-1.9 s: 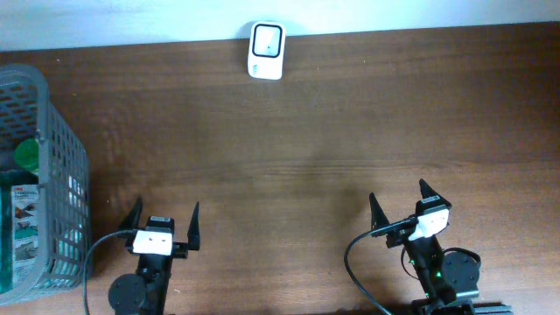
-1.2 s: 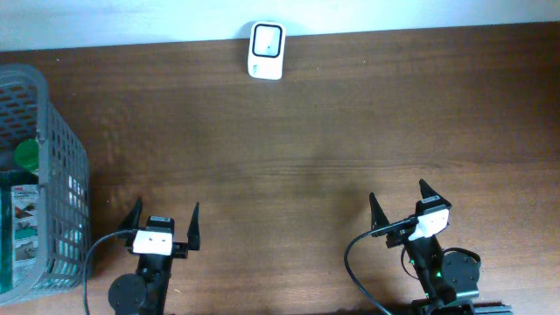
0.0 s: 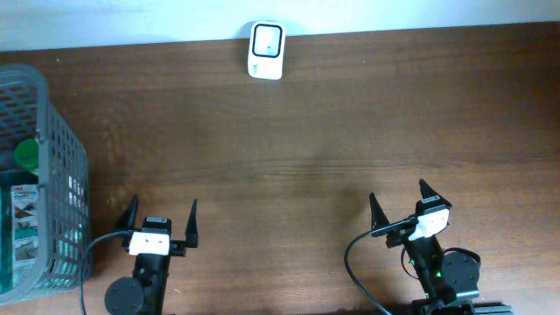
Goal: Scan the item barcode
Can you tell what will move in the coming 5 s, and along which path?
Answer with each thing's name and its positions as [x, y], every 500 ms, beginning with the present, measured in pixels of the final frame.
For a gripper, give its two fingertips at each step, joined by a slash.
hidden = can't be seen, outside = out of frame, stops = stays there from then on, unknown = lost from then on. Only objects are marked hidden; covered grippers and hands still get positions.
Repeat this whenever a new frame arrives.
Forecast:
small jar with green lid: [28, 157] [28, 157] [28, 157] [28, 157] [28, 157] [28, 157] [25, 153] [27, 123] [109, 80] [278, 144] [309, 170]
robot's left gripper: [138, 200]/[190, 204] [129, 176]/[184, 181] [143, 138]/[192, 146] [77, 90]/[132, 84] outside outside/[30, 145] [15, 162]/[37, 149] outside [118, 64]/[146, 59] [268, 128]/[289, 131] [309, 161]/[330, 167]

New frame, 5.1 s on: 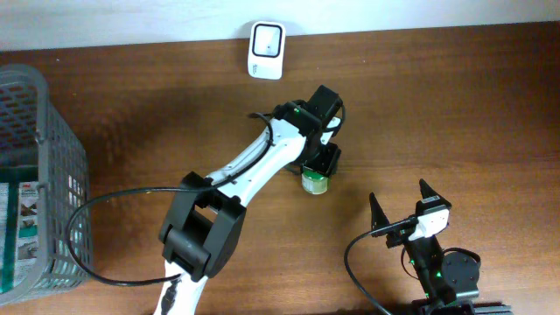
flat green and white 3M packet: [15, 228] [15, 228] [15, 228] [15, 228] [15, 228] [15, 228] [15, 228] hidden [202, 130] [242, 156] [263, 168]
robot's left gripper: [308, 161]/[333, 169] [210, 56]/[257, 58] outside/[48, 71] outside outside outside/[12, 216] outside/[5, 221] outside [174, 84]/[174, 84] [249, 150]/[249, 150] [221, 135]/[253, 122]

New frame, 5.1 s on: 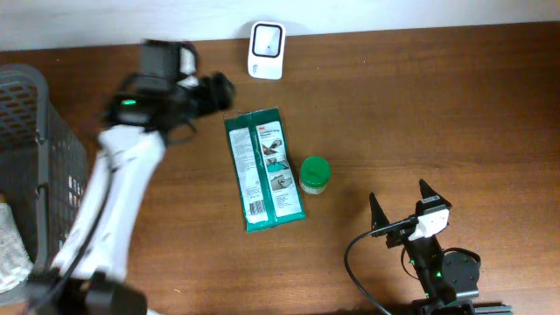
white tube with tan cap: [9, 244] hidden hidden hidden hidden [193, 108] [207, 164] [214, 182] [218, 187] [221, 191] [221, 191]
robot's left gripper: [188, 96]/[226, 85] outside outside/[5, 232] outside outside [145, 74]/[145, 74] [209, 169]/[209, 169] [214, 180]/[214, 180] [193, 168]/[217, 164] outside [22, 187]/[41, 176]

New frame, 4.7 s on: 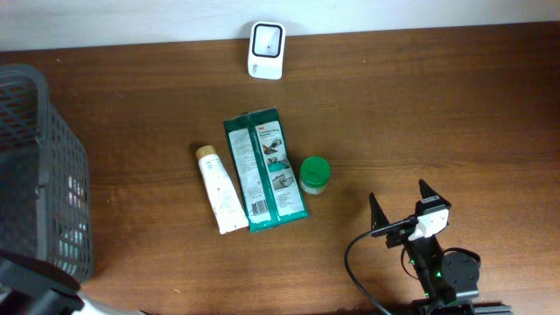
small orange and white pack: hidden hidden [74, 192] [72, 193] [58, 204] [44, 213] [39, 211] [42, 212] [42, 213] [27, 93] [222, 97]
robot's left gripper: outside [27, 183]/[45, 173] [43, 182]/[59, 174] [33, 171]/[49, 162] [55, 198]/[62, 194] [41, 207]/[47, 204] [4, 208]/[4, 208] [15, 230]/[33, 215] [29, 214]/[29, 214] outside [236, 101]/[236, 101]

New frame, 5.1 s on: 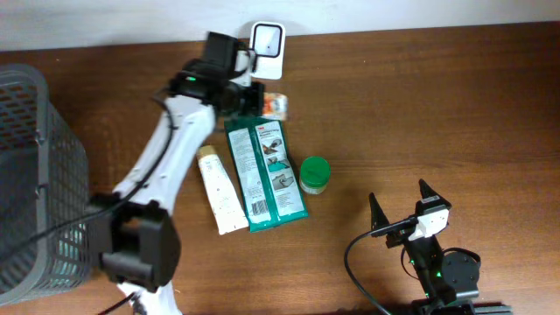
small orange and white pack: [271, 106] [314, 137] stops
light teal wipes pack: hidden hidden hidden [68, 245] [65, 247] [38, 237] [32, 161] [130, 172] [147, 174] [144, 174] [142, 176]
robot's left gripper: [257, 101]/[257, 101] [287, 127]/[305, 125] [33, 101]/[66, 84] [8, 217]/[35, 204] [43, 260]/[72, 244] [44, 247]/[44, 247] outside [131, 92]/[131, 92] [154, 120]/[180, 122] [142, 140]/[156, 142] [134, 158]/[134, 158]

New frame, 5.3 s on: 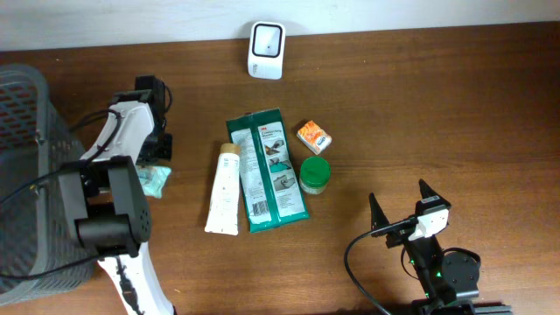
flat green and white 3M packet: [268, 171] [268, 171] [268, 171] [268, 171] [268, 171] [268, 171] [271, 174] [273, 177] stops
small orange and white pack: [314, 137] [314, 137] [314, 137] [314, 137] [314, 137] [314, 137] [314, 137] [318, 138] [322, 139] stops
light teal wipes pack: [143, 179] [143, 184] [143, 184] [143, 184] [146, 184] [161, 180] hidden hidden hidden [209, 158] [209, 158]
robot's left gripper: [141, 163]/[141, 163] [170, 136]/[170, 136] [157, 142]/[157, 142] [128, 164]/[128, 164] [124, 182]/[124, 182] [143, 187]/[143, 187] [201, 170]/[201, 170] [222, 148]/[225, 149] [119, 136]/[147, 131] [67, 156]/[105, 149] [14, 167]/[51, 158]

